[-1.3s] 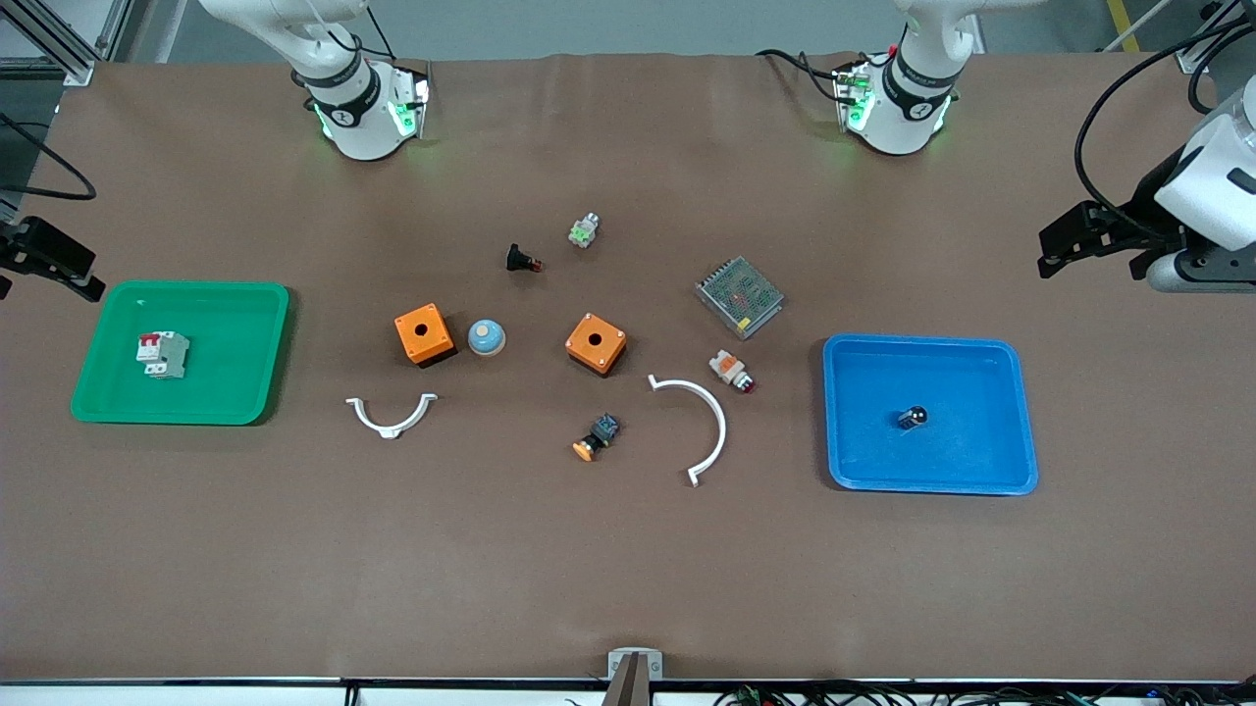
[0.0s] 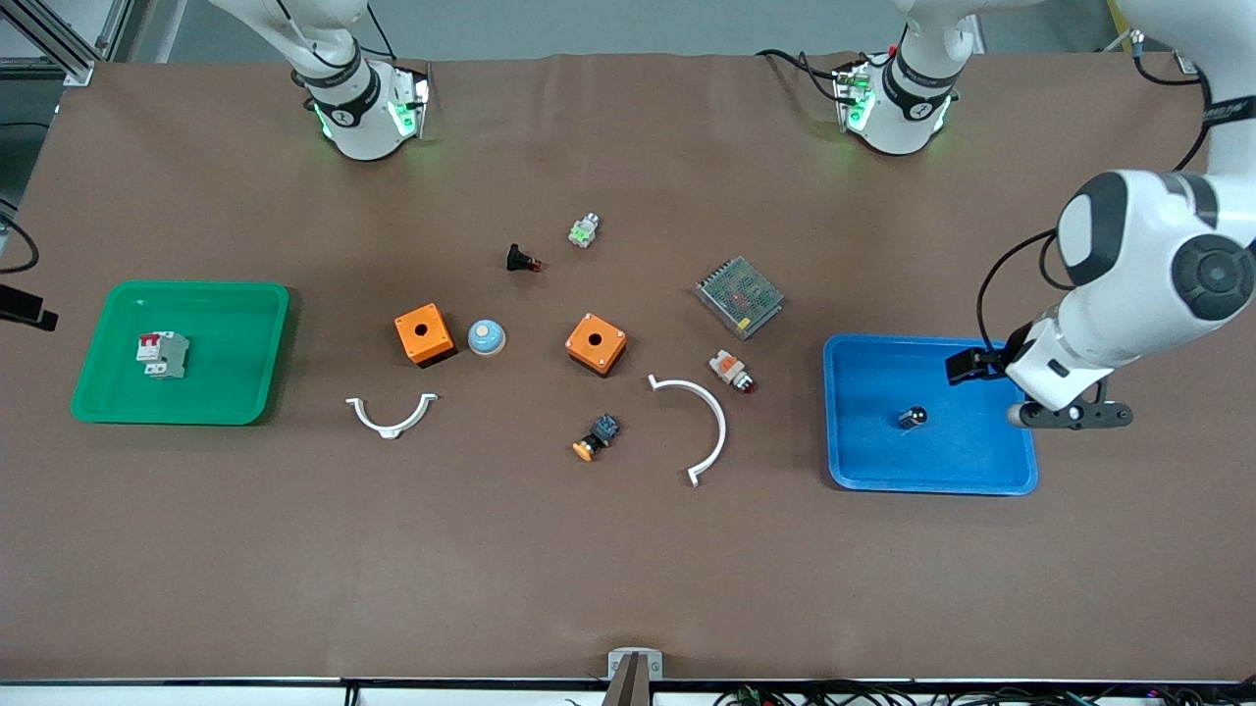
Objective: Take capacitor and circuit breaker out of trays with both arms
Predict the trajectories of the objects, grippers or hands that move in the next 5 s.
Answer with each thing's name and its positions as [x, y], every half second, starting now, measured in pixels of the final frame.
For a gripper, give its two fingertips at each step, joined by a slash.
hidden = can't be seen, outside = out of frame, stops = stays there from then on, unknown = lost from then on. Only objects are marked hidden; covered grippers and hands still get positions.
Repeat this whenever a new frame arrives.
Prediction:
small black capacitor: [913, 418] [913, 418] [913, 418] hidden hidden hidden hidden hidden [681, 339] stops
white and red circuit breaker: [163, 353] [163, 353] [163, 353] [163, 353] [163, 353] [165, 352] [157, 353] [138, 361] [219, 382] [385, 386] [504, 385]
robot's left gripper: [954, 379]/[1016, 379] [914, 411]/[961, 410] [901, 415]/[935, 415] [903, 421]/[922, 421] [845, 402]/[866, 405] [728, 355]/[748, 355] [666, 329]/[685, 327] [663, 337]/[691, 331] [683, 378]/[737, 359] [826, 426]/[891, 408] [923, 390]/[998, 374]
robot's right gripper: outside/[54, 323] [40, 366]/[99, 361] [76, 374]/[130, 363] [117, 369]/[168, 358] [132, 362]/[181, 352] [138, 357]/[174, 350] [152, 350]/[172, 348] [114, 360]/[137, 359] [188, 393]/[215, 389] [386, 379]/[412, 380] [499, 380]/[521, 384]

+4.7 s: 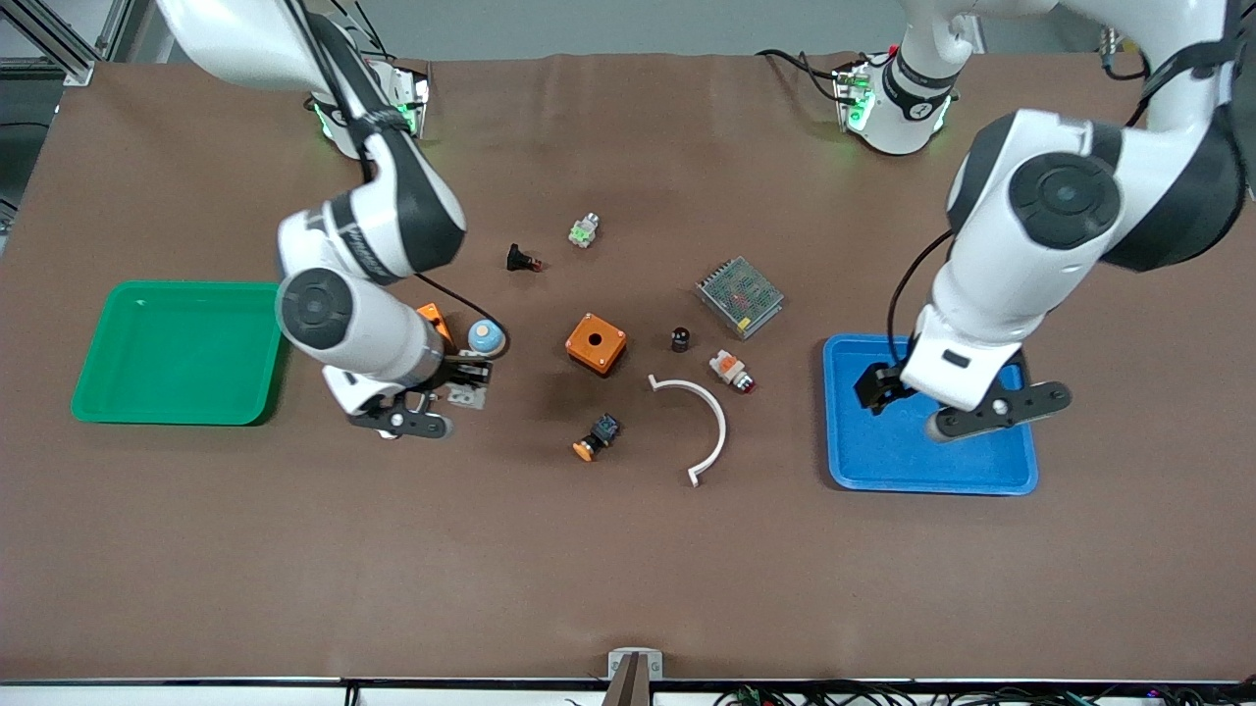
white and red circuit breaker: [467, 382] [517, 389] [512, 397] stops
robot's left gripper: [875, 408]/[944, 390] [950, 366]/[1029, 354] [1013, 289]/[1095, 287] [1005, 245]/[1085, 244] [1002, 240]/[1083, 240] [999, 240]/[1081, 241] [999, 241]/[1080, 243] [995, 244]/[1077, 246] [993, 245]/[1075, 247] stops
robot's right gripper: [453, 377]/[477, 380] [511, 380]/[533, 384] [504, 388]/[526, 392] [494, 393]/[516, 396] [485, 391]/[525, 396] [462, 362]/[518, 368] [384, 305]/[447, 313] [237, 289]/[304, 295] [120, 279]/[191, 280] [117, 292]/[195, 290] [115, 296]/[193, 295]

